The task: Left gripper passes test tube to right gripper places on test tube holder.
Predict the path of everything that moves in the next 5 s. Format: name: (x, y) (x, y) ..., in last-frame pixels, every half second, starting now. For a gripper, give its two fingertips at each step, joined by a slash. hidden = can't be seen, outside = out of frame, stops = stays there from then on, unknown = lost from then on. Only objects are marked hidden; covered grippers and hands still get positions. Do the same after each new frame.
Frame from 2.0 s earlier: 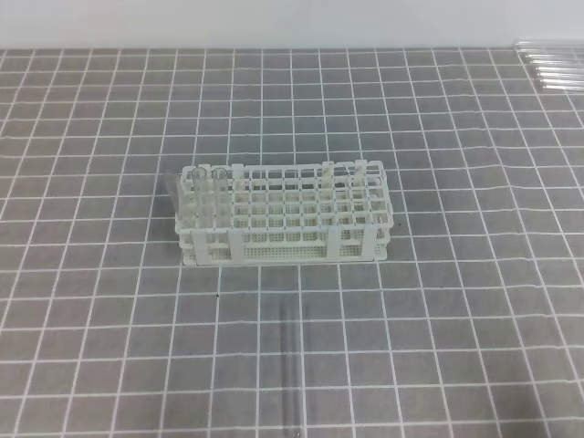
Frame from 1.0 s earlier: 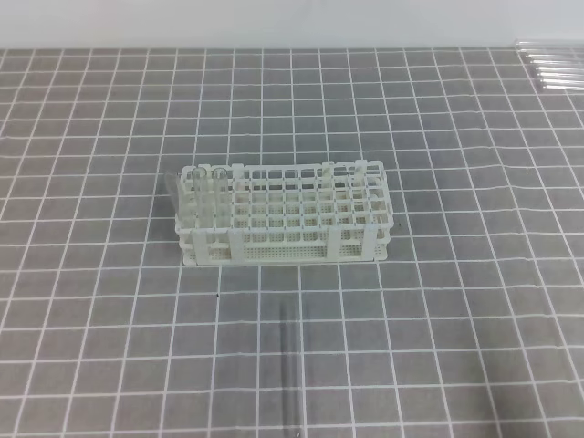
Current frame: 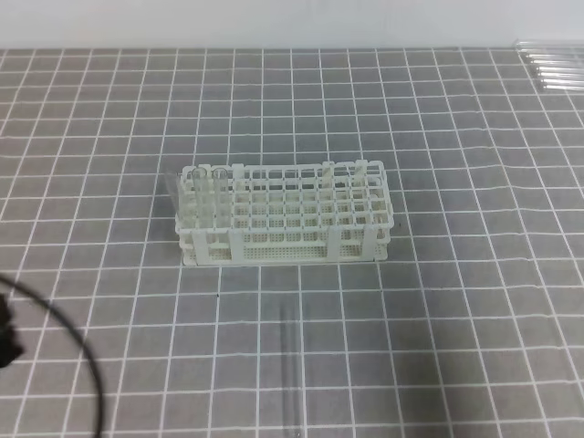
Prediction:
clear glass test tube: (290, 370) (290, 370) (290, 370) (290, 370) (290, 370) (285, 366) (281, 342) (279, 296) (219, 263) (235, 268) (241, 253)
left gripper: outside (228, 315)/(222, 297) (321, 370)/(274, 354) (311, 395)/(265, 377) (310, 403)/(261, 388) (296, 402)/(261, 387) (277, 385)/(261, 375) (280, 348)/(264, 334) (223, 301)/(210, 292) (250, 303)/(231, 291) (258, 284)/(237, 272)
right gripper: outside outside outside outside outside outside outside outside (525, 347)/(530, 329) (419, 292)/(427, 276) (386, 240)/(397, 221)

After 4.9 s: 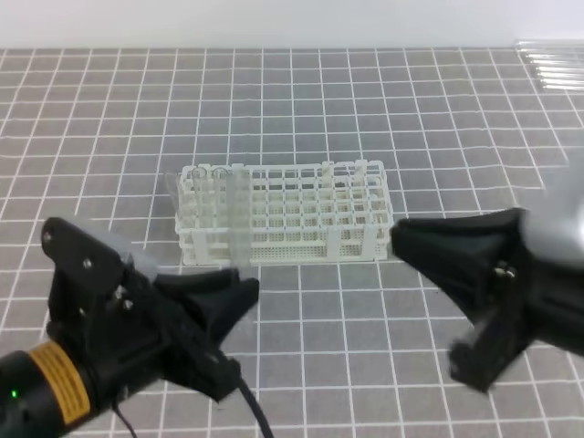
clear glass test tube: (240, 255) (243, 245) (249, 238) (258, 235) (268, 231) (269, 229) (269, 228) (270, 226) (302, 228) (335, 230) (335, 231)
left gripper: (257, 287)/(236, 274) (260, 276)/(239, 264) (264, 269)/(243, 257) (270, 265)/(251, 253) (276, 261)/(259, 249) (277, 260)/(259, 248) (277, 260)/(260, 248) (277, 259)/(260, 247) (182, 266)/(165, 249) (87, 272)/(69, 251) (109, 415)/(95, 395)
right gripper: (392, 241)/(401, 224) (359, 234)/(380, 211) (320, 223)/(352, 196) (275, 206)/(315, 177) (229, 189)/(278, 158) (226, 183)/(266, 158) (224, 176)/(254, 157) (221, 170)/(242, 157) (251, 172)/(271, 159) (281, 175)/(301, 161) (280, 176)/(300, 162)

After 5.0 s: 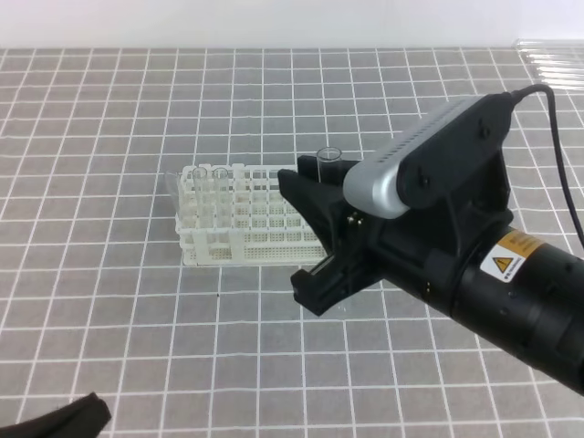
clear glass test tube: (335, 231) (332, 238) (332, 242) (317, 178) (263, 157) (249, 166) (247, 178) (244, 184) (240, 185) (239, 188) (241, 191)
left gripper: (109, 415)/(95, 395) (100, 416)/(86, 398) stops
right gripper: (280, 176)/(300, 162) (277, 182)/(296, 168) (278, 186)/(298, 171) (275, 112)/(295, 100) (223, 87)/(242, 76) (210, 99)/(228, 89) (210, 116)/(228, 108) (207, 124)/(224, 116) (203, 126)/(220, 118) (204, 132)/(220, 124) (207, 130)/(225, 121)

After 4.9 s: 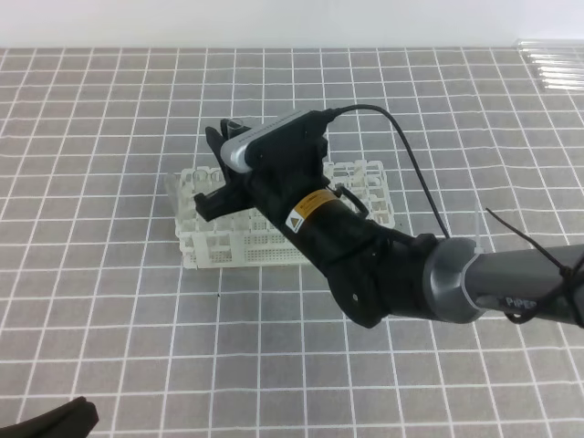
clear glass test tube: (241, 188) (240, 204) (240, 211) stops
left gripper: (98, 416)/(84, 399) (98, 416)/(84, 399) (98, 416)/(84, 399) (98, 416)/(84, 399) (98, 416)/(84, 399) (97, 416)/(83, 399) (95, 418)/(80, 399) (94, 418)/(79, 400) (84, 405)/(70, 388) (72, 389)/(57, 374) outside
right gripper: (207, 130)/(224, 122) (205, 127)/(230, 114) (269, 116)/(286, 101) (402, 170)/(414, 154) (532, 233)/(543, 214) outside outside outside outside outside outside

